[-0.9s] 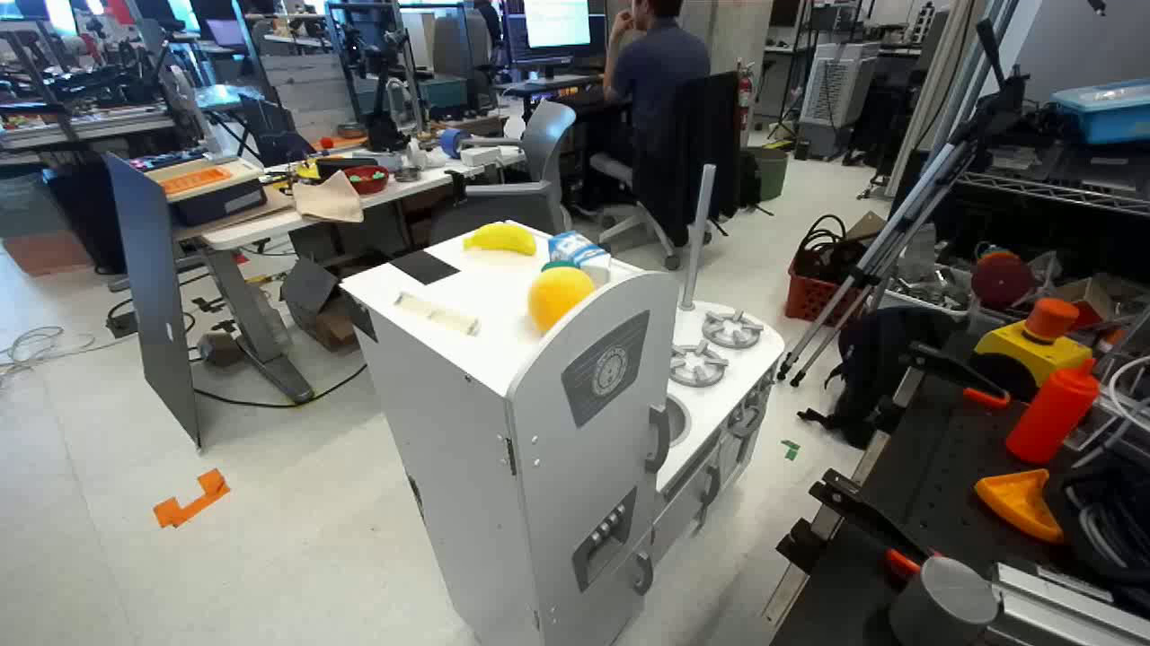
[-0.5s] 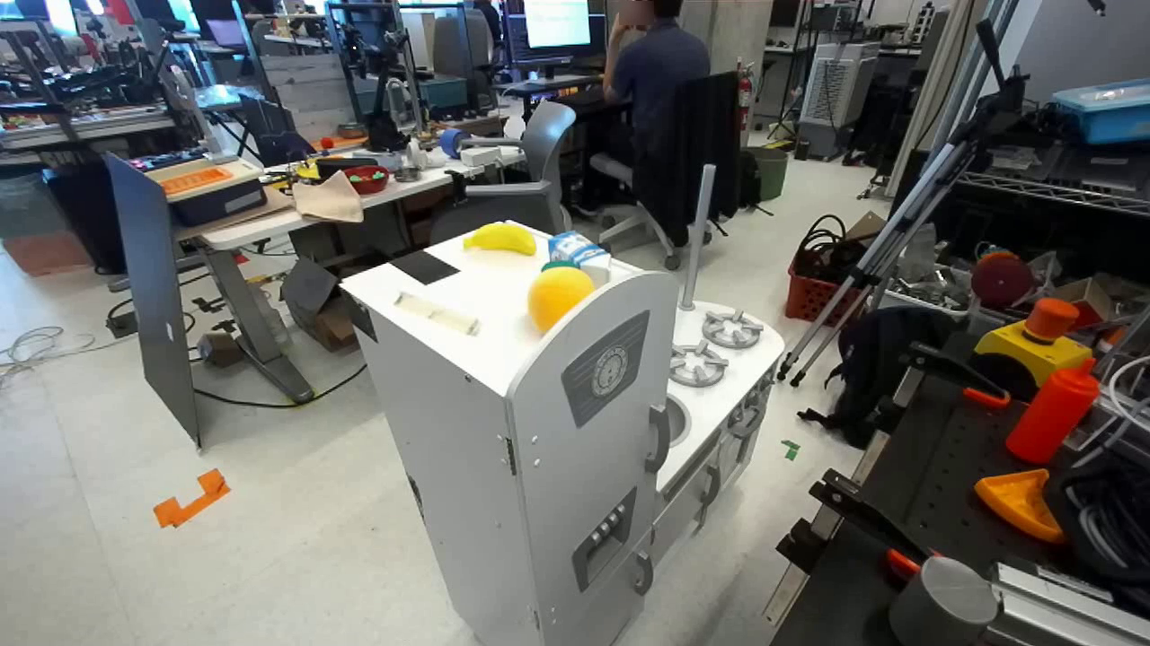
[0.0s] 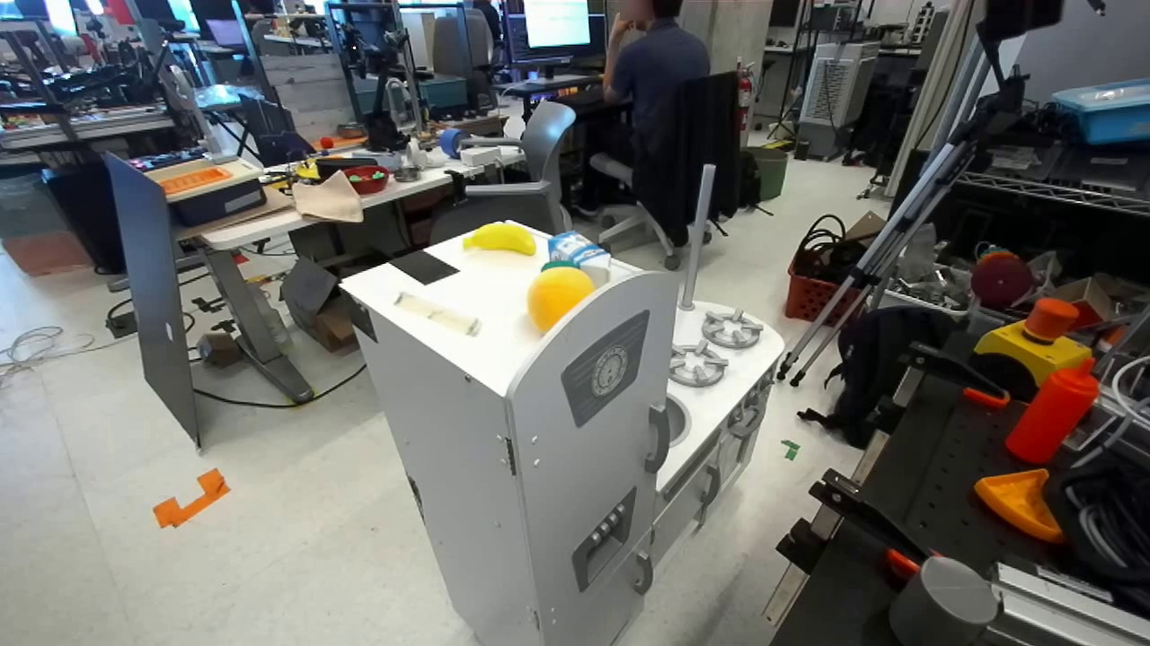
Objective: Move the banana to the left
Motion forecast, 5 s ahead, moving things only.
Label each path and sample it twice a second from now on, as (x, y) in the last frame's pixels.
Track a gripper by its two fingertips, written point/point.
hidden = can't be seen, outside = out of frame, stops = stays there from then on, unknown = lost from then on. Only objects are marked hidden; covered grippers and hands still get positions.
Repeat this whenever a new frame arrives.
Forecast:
gripper: (1038, 26)/(1004, 39) (859, 74)/(813, 89) (737, 118)/(678, 129) (660, 158)/(598, 167) (631, 185)/(570, 196) (612, 208)/(553, 221) (582, 224)/(525, 237) (556, 235)/(501, 247) (551, 238)/(517, 246) (536, 238)/(519, 243) (539, 245)/(521, 250)

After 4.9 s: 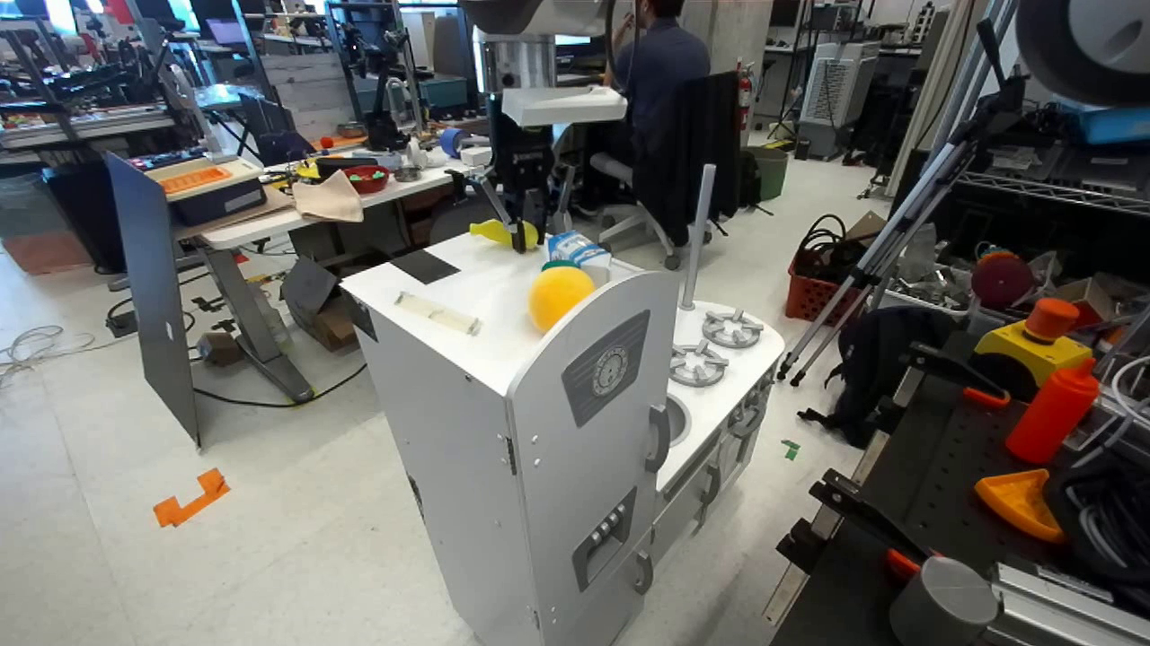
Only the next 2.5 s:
yellow toy banana: (507, 233) (477, 251) (448, 269) (461, 291) stops
gripper: (539, 244)/(522, 249) (509, 245)/(489, 251) (488, 277)/(467, 285) (508, 299)/(488, 308) (517, 296)/(483, 312) (515, 259)/(451, 286)

